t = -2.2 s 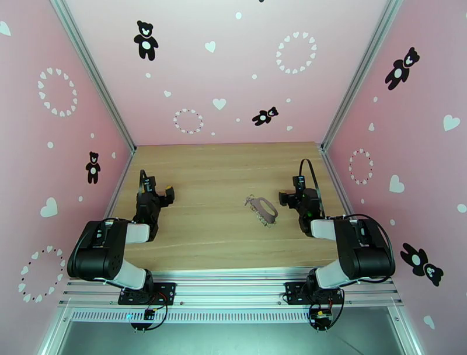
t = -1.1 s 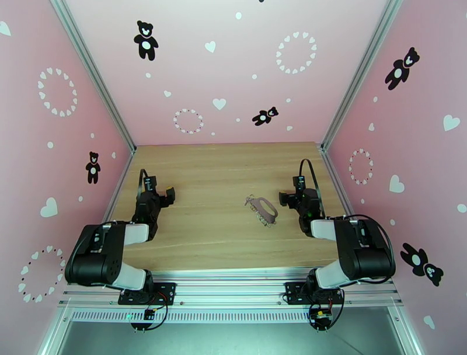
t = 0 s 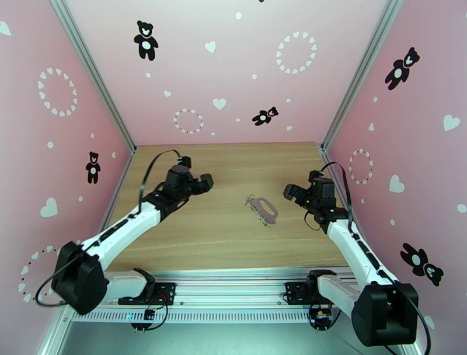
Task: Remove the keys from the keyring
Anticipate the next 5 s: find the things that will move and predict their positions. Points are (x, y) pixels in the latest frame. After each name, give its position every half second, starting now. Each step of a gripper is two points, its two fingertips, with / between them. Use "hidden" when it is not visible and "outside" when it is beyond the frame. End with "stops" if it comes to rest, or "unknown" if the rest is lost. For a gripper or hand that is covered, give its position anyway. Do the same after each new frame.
mauve key organizer with rings and keys: (263, 210) (263, 210) (263, 210) (263, 210) (263, 211) (262, 212) (250, 201) (242, 193) (244, 197) (246, 201) (249, 202)
left gripper: (196, 188)/(197, 190) (241, 192)/(246, 194) (249, 196)/(257, 197) (249, 198)/(256, 198) (250, 199)/(255, 198) (252, 200)/(253, 200) (245, 191)/(246, 191) (240, 179)/(241, 180) (244, 180)/(245, 180) (249, 183)/(250, 182) (252, 183)/(253, 183)
right gripper: (296, 199)/(296, 199) (293, 202)/(293, 202) (292, 201)/(292, 201) (290, 201)/(290, 201) (290, 201)/(290, 201) (289, 200)/(289, 200) (282, 198)/(282, 198) (264, 193)/(264, 192) (259, 195)/(261, 192) (256, 199)/(262, 191) (250, 204)/(259, 183)

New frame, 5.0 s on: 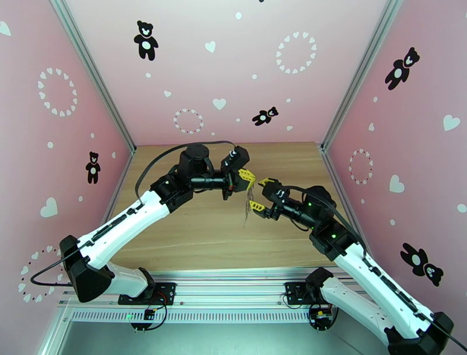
left gripper: (252, 183)/(253, 183) (253, 183)/(254, 182) (253, 183)/(254, 182) (253, 183)/(253, 182) (246, 187)/(244, 181) (239, 190)/(234, 180) (237, 193)/(229, 180) (243, 195)/(234, 182) (245, 196)/(236, 184) (245, 195)/(236, 185) (247, 192)/(238, 182)
right gripper: (250, 204)/(259, 183) (249, 199)/(256, 185) (251, 193)/(257, 183) (252, 187)/(254, 184) (251, 185)/(252, 183) (249, 184)/(250, 182) (248, 183)/(249, 182) stops

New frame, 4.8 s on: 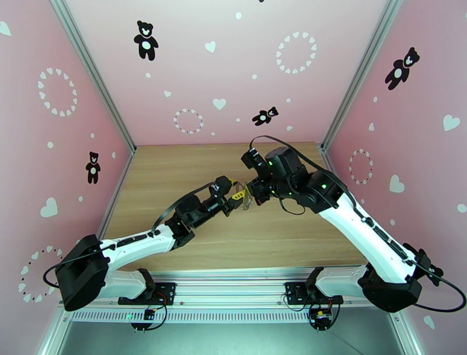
left gripper: (246, 191)/(236, 181) (248, 194)/(240, 184) (248, 191)/(239, 181) (248, 187)/(239, 177) (251, 187)/(242, 177) (251, 186)/(244, 178) (250, 186)/(245, 179) (250, 185)/(246, 181) stops

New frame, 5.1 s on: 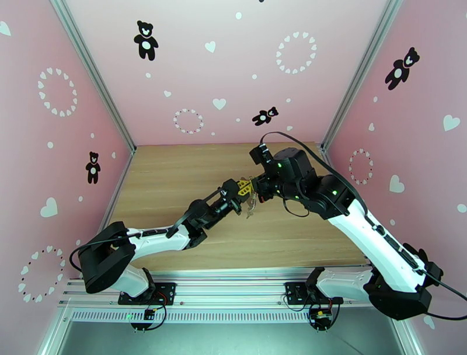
right gripper: (250, 180)/(251, 179) (249, 183)/(250, 181) (248, 187)/(251, 183) (249, 191)/(257, 182) (251, 194)/(256, 181) (252, 203)/(254, 186) (252, 198)/(254, 186) (252, 196)/(253, 187) (252, 195)/(253, 188) (252, 193)/(253, 188) (251, 189)/(252, 187)

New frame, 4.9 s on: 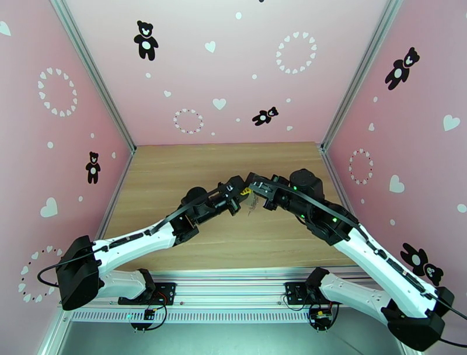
mauve key organizer with rings and keys: (252, 197) (250, 198) (251, 198) (251, 199) (251, 200) (251, 202) stops
left gripper: (253, 188)/(252, 188) (252, 189)/(252, 188) (252, 187)/(251, 186) (252, 187)/(251, 186) (251, 188)/(251, 186) (250, 193)/(249, 188) (248, 202)/(243, 192) (250, 201)/(245, 187) (255, 202)/(250, 189) stops

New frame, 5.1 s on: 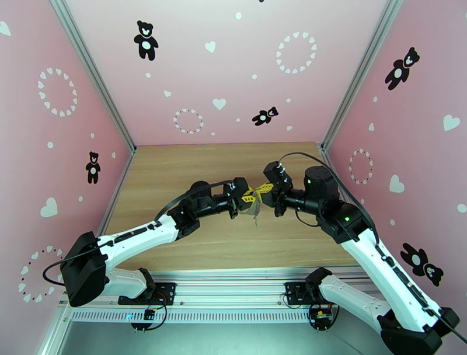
mauve key organizer with rings and keys: (252, 205) (251, 203) (252, 202) (252, 203) (252, 203) (252, 201) (249, 193) (249, 196) stops
left gripper: (255, 199)/(253, 191) (256, 196)/(254, 191) (256, 194)/(255, 191) (256, 194)/(256, 192) (256, 194)/(256, 193) (255, 191)/(254, 189) (250, 182)/(250, 180) (251, 185)/(250, 183) (252, 189)/(251, 188) (253, 190)/(252, 189) (255, 192)/(254, 191)

